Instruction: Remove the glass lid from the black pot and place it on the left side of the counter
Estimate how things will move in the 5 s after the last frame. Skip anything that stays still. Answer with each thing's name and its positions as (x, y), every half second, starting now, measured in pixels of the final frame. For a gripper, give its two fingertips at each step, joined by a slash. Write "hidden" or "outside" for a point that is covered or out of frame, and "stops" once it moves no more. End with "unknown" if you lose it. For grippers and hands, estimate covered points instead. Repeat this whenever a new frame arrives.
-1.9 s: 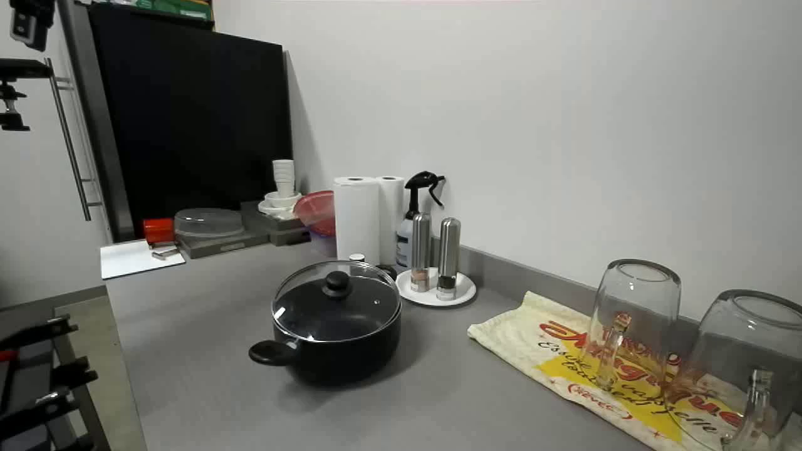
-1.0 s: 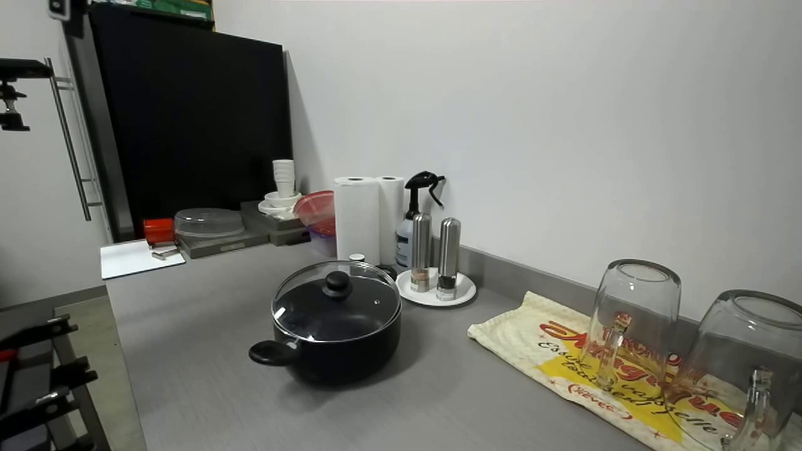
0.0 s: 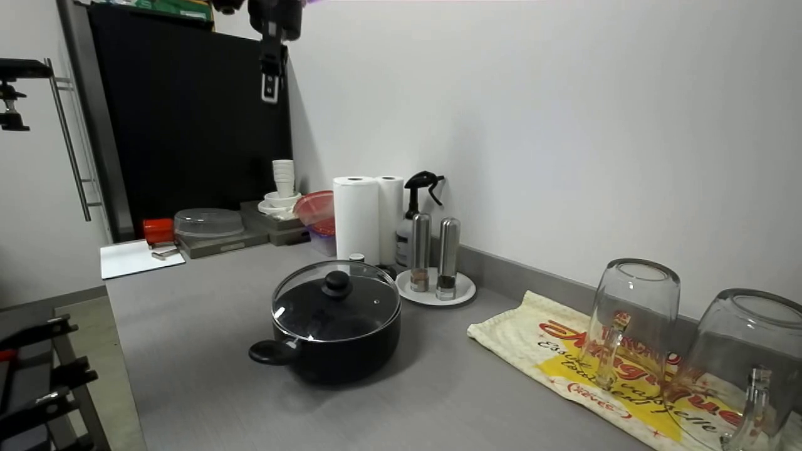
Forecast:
gripper: (272, 101)/(275, 111) (255, 185)/(264, 181) (263, 215)/(276, 206) (314, 205)/(331, 194) (308, 253)/(329, 239) (302, 282)/(327, 267) (313, 279)/(338, 264) (329, 274)/(351, 259) (329, 291)/(351, 275) (331, 297)/(349, 283) (336, 294)/(347, 285)

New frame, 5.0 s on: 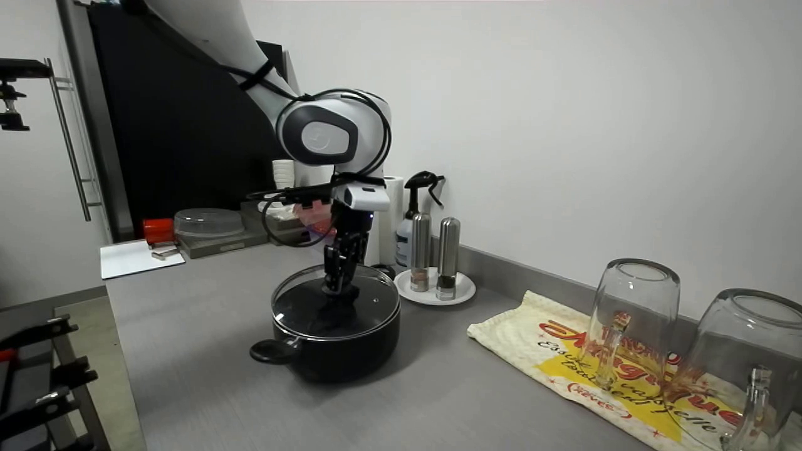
glass lid with black knob: (336, 301) (336, 298) (337, 285) (331, 268) (320, 251) (291, 236) (262, 238) (247, 265) (246, 280) stops
gripper: (336, 294)/(347, 285) (336, 293)/(347, 284) (339, 275)/(349, 267) (338, 263)/(346, 255) (322, 241)/(327, 235) (297, 226)/(299, 221) (268, 229)/(267, 225) (254, 258)/(254, 254) (249, 274)/(250, 269) (256, 275)/(256, 270) (257, 274)/(258, 267)

